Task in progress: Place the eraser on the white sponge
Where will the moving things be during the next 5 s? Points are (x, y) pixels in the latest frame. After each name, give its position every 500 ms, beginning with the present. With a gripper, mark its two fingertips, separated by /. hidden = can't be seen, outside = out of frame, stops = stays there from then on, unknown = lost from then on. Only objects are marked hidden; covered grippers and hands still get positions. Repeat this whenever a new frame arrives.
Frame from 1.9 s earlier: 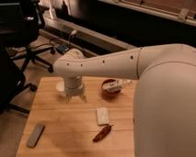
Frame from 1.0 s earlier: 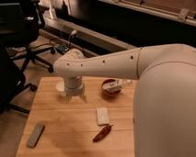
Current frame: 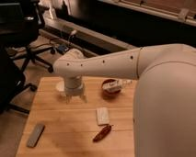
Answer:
robot's right gripper: (69, 103)/(88, 102) (69, 103)/(88, 102) (69, 103)/(88, 102) (69, 103)/(88, 102) (58, 106)/(77, 103) (33, 122)/(55, 117) (27, 135)/(49, 129) (25, 137)/(47, 131) (22, 139)/(43, 133) (21, 131)/(42, 126) (30, 129)/(50, 124)

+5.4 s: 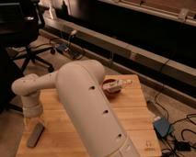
gray rectangular eraser: (36, 135) (36, 135) (36, 135) (35, 136) (36, 134) (45, 128) (55, 123) (63, 121) (69, 121) (74, 120) (79, 118)
robot's right gripper: (29, 131)/(48, 127) (29, 133)/(48, 130) (29, 133)/(49, 131) (33, 133)/(45, 131) (39, 131)/(40, 131) (47, 123)/(48, 122) (57, 118)/(59, 118) (65, 117)/(67, 117) (71, 117)/(72, 117) (77, 116)/(79, 116) (83, 114)/(84, 115)

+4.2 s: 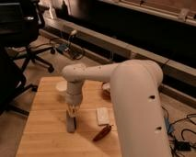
gray rectangular eraser: (71, 121) (76, 119) (81, 118) (84, 118) (86, 119) (90, 121) (94, 121) (97, 119) (97, 117) (98, 116) (99, 116)
robot's right gripper: (73, 116)/(75, 117) (80, 115)/(81, 115) (84, 114)/(85, 114) (86, 114)/(87, 114) (90, 116)/(92, 116) (95, 119)/(96, 119) (99, 119)/(101, 120) (102, 116)/(103, 117) (100, 112)/(101, 113) (102, 112)/(103, 112) (106, 111)/(107, 112)

